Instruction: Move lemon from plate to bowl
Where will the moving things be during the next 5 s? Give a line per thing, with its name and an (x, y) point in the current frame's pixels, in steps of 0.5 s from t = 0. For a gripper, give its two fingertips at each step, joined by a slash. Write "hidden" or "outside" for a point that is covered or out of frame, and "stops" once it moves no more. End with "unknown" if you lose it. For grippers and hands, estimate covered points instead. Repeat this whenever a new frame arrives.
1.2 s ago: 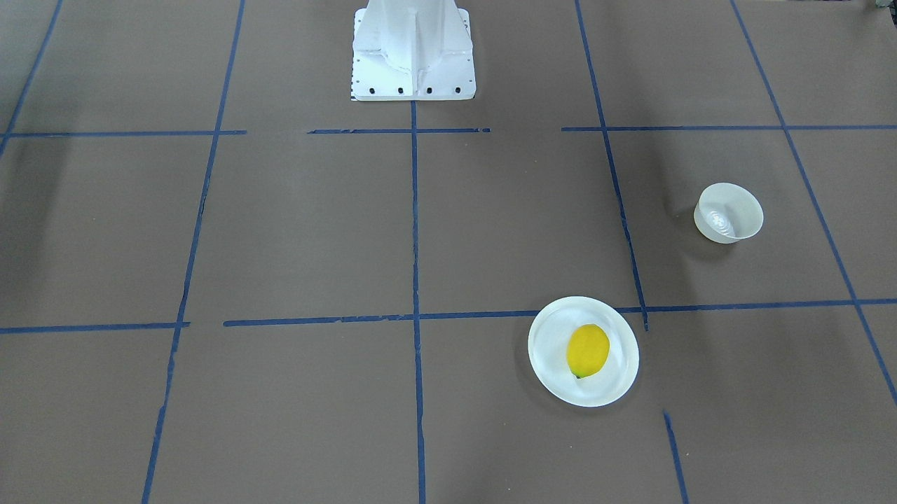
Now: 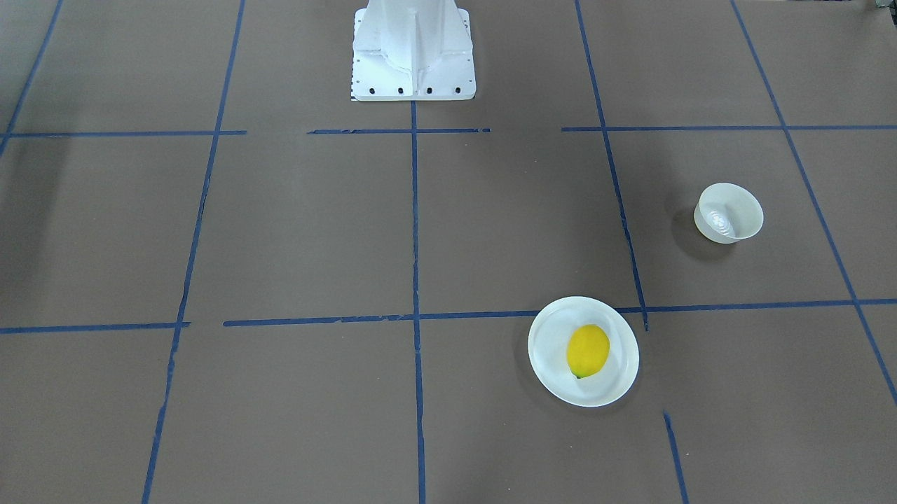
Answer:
yellow lemon: (587, 350) (587, 350) (587, 350) (587, 350) (587, 352) (587, 353) (596, 355) (621, 357) (667, 322) (715, 262) (724, 241)
robot's left gripper: outside/(894, 234) (821, 282)/(763, 268) (712, 303)/(655, 296) (652, 344)/(598, 341) (626, 349)/(574, 345) (617, 352)/(567, 348) (607, 349)/(559, 345) (622, 357)/(588, 355) (683, 309)/(648, 309) (726, 246)/(693, 249) (732, 215)/(702, 218)

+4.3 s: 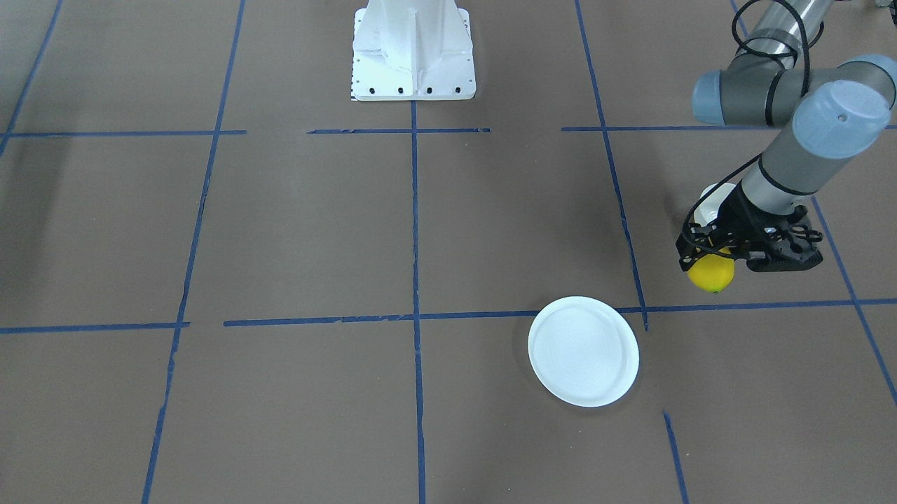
yellow lemon: (712, 270) (721, 249) (730, 228) (738, 207) (731, 211) stops
robot's left gripper: (716, 265)/(682, 266) (731, 223)/(700, 226) (736, 209)/(707, 212) (739, 205)/(711, 209) (750, 202)/(706, 204) (772, 204)/(726, 201) (843, 196)/(793, 188) outside/(866, 167) outside/(883, 169) outside/(896, 167) outside

